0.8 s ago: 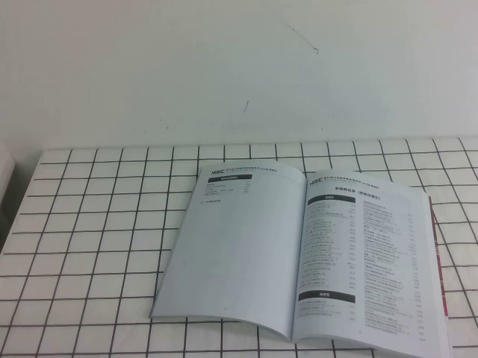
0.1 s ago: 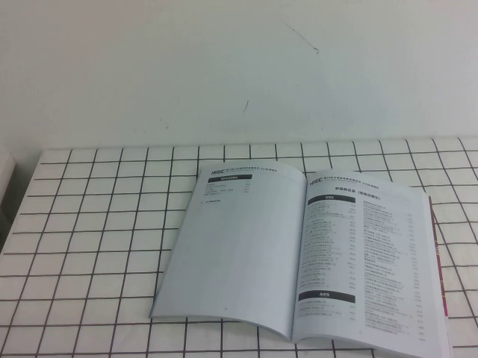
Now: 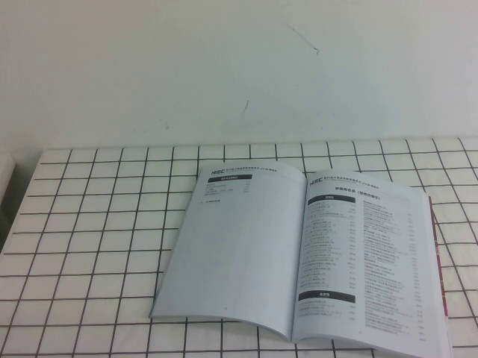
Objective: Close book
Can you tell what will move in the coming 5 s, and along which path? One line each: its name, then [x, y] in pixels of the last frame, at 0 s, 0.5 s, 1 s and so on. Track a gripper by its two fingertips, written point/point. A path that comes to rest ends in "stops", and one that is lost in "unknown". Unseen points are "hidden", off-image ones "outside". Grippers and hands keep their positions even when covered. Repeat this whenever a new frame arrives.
white catalogue book: [301, 258] [301, 258] [301, 258] [301, 258] [301, 258] [301, 258] [301, 258] [301, 258] [301, 257] [308, 255] [344, 249]
left gripper: outside outside outside outside outside outside [123, 223]/[123, 237] [144, 213]/[144, 224] [170, 215]/[169, 225] [207, 222]/[205, 234] [277, 217]/[272, 234]

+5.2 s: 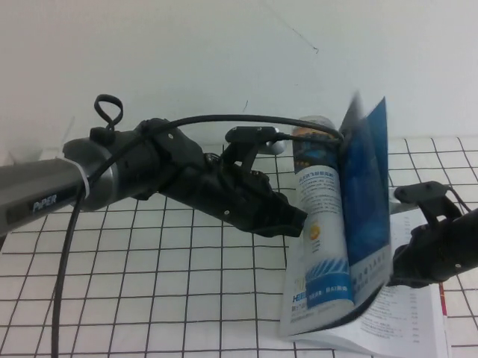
white catalogue book: [358, 246] [370, 260] [368, 266] stops
left gripper: [305, 216]/[300, 234] [309, 174]/[298, 195] [170, 148]/[161, 166] [117, 190]/[115, 203] [63, 232]/[69, 240] [20, 268]/[30, 272] [3, 283]/[13, 287] outside outside outside outside
right gripper: [379, 268]/[386, 284] [447, 236]/[457, 256] outside outside outside outside outside outside outside outside outside

